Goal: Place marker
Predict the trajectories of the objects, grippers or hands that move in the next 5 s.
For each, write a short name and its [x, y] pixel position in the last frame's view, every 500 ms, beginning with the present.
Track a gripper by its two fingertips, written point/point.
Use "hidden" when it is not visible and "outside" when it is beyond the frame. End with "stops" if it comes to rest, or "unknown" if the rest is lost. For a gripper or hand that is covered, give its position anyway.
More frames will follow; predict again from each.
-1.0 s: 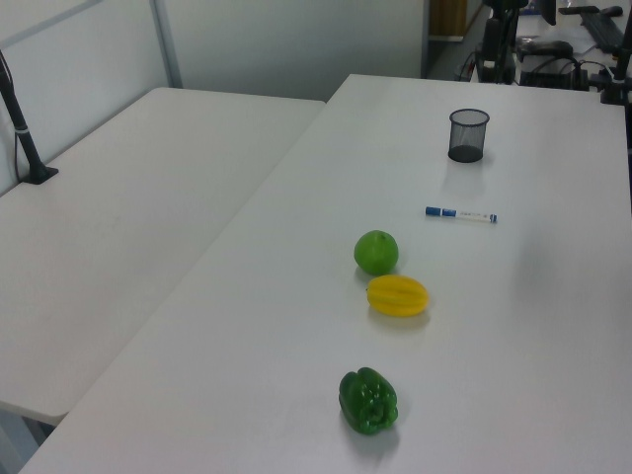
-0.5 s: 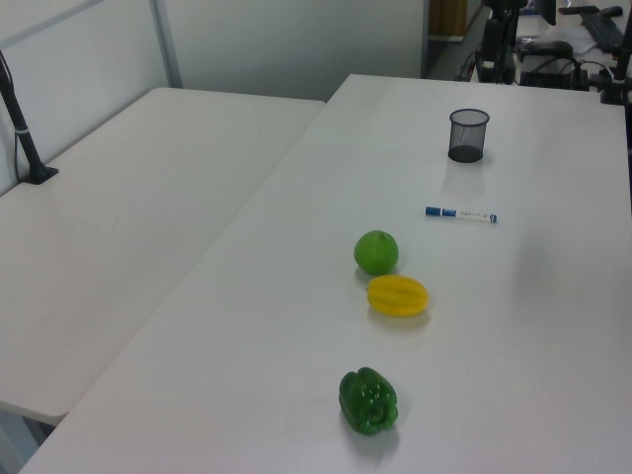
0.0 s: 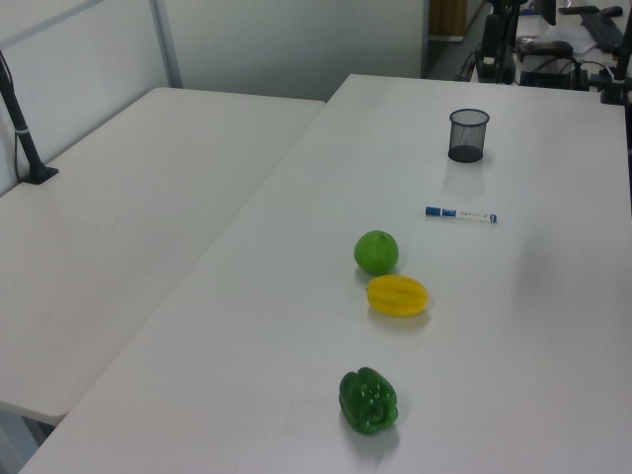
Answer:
blue and white marker: [461, 214] [461, 214] [461, 214] [461, 214] [461, 214] [461, 214] [462, 213] [461, 199] [465, 153] [474, 103] [482, 60]
gripper: [496, 63]/[485, 77] [487, 62]/[479, 77] [459, 104]/[449, 121] [445, 148]/[436, 167] [443, 183]/[437, 206] [446, 198]/[442, 218] [446, 210]/[445, 217] [445, 203]/[444, 208] [443, 156]/[442, 160] [460, 101]/[458, 103] [470, 56]/[468, 58]

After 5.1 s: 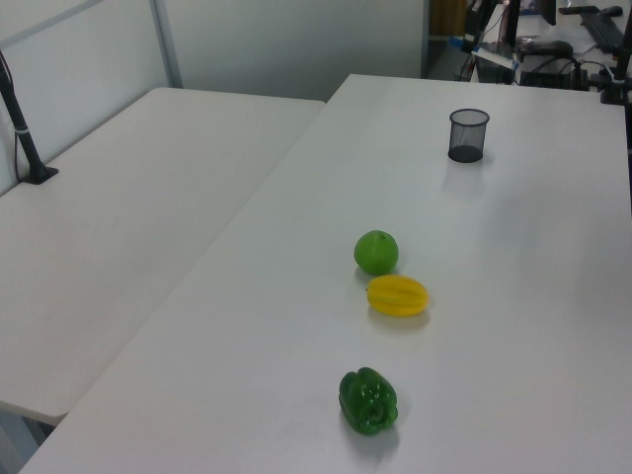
blue and white marker: [483, 53] [466, 54] [461, 74] [464, 92] [466, 106] [465, 128] stops
gripper: [468, 50]/[465, 52] [454, 44]/[450, 47] [452, 66]/[448, 69] [456, 81]/[452, 84] [457, 93]/[453, 96] [459, 92]/[450, 100] [464, 79]/[442, 94] [474, 54]/[451, 64] [488, 43]/[459, 44] [478, 54]/[449, 59] [481, 58]/[463, 72]

